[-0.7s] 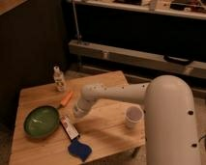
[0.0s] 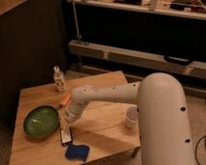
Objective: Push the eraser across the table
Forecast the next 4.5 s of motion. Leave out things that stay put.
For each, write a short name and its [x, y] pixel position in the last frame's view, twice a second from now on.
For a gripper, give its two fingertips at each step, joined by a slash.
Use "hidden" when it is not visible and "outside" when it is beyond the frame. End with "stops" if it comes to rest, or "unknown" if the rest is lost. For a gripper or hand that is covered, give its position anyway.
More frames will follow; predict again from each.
black and white eraser: [66, 131] [66, 131] [66, 131] [66, 131] [65, 131] [64, 131] [59, 132] [55, 131] [48, 130] [48, 130]
green frying pan with orange handle: [44, 119] [44, 119] [44, 119] [44, 119] [44, 119] [44, 119] [42, 119] [39, 118] [33, 117] [33, 117]
robot's right gripper: [62, 127]/[65, 126] [66, 122]/[68, 121] [75, 116]/[77, 115] [70, 124]/[72, 123] [69, 126]/[71, 125] [68, 127]/[70, 126] [64, 128]/[67, 127] [61, 129]/[63, 127] [52, 126]/[55, 125] [50, 125]/[53, 124]

